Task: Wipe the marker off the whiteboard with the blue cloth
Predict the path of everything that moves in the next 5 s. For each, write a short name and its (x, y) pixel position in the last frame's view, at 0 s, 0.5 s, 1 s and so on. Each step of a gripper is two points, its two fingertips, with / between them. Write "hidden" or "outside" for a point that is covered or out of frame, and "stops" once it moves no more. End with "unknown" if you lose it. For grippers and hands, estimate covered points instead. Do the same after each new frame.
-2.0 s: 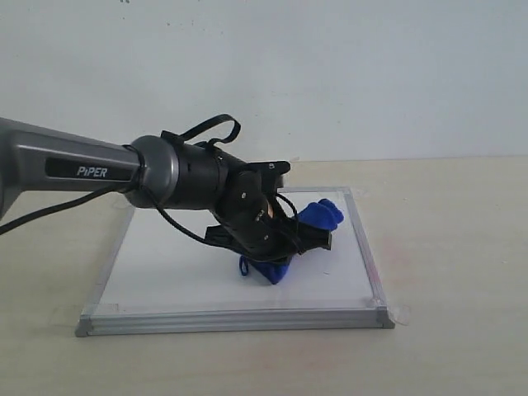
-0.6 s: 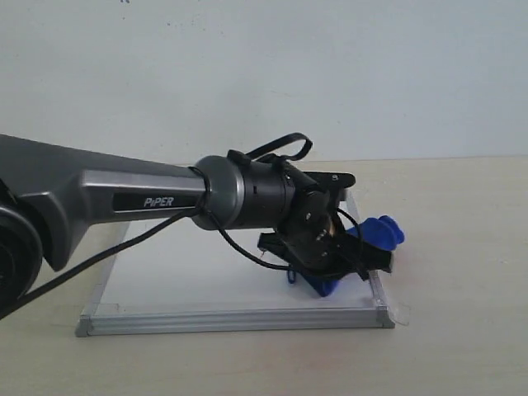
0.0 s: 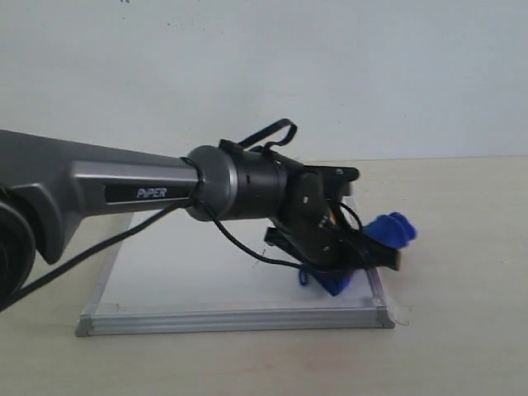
blue cloth: (362, 252) (276, 232) (283, 240) (279, 237) (280, 242) (266, 236) (271, 234) (298, 233) (255, 220) (262, 216) (369, 233)
robot's left gripper: (346, 269)/(351, 270) (275, 252)/(279, 253) (259, 253)/(263, 253) (291, 258)/(295, 259) (246, 254)/(250, 255) (288, 264)/(292, 264) (262, 255)/(266, 256) (277, 245)/(281, 245) (266, 246)/(269, 246) (263, 233)/(266, 232) (379, 242)/(382, 239)

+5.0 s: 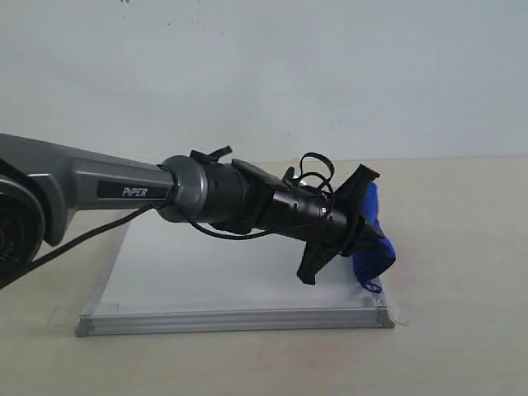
blue cloth: (369, 233) (387, 225) (386, 214) (379, 218) (370, 226) (375, 229) (381, 230) (384, 231) (399, 236) (404, 237) (403, 238)
robot's left gripper: (379, 242)/(382, 239) (399, 233)/(402, 229) (403, 219)/(406, 215) (374, 232)/(377, 228) (381, 244)/(384, 240) (396, 238)/(399, 234) (392, 244)/(394, 240) (383, 257)/(400, 232) (400, 240)/(420, 208) (402, 236)/(421, 213) (401, 165)/(405, 164)

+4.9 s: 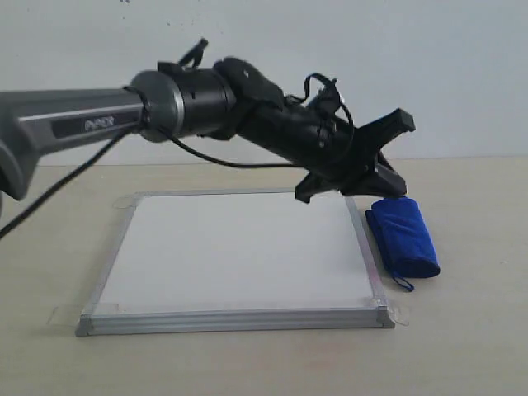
robot's left gripper: (404, 192)/(407, 190) (350, 96)/(354, 95) (164, 43)/(167, 42) outside outside outside outside outside outside outside outside

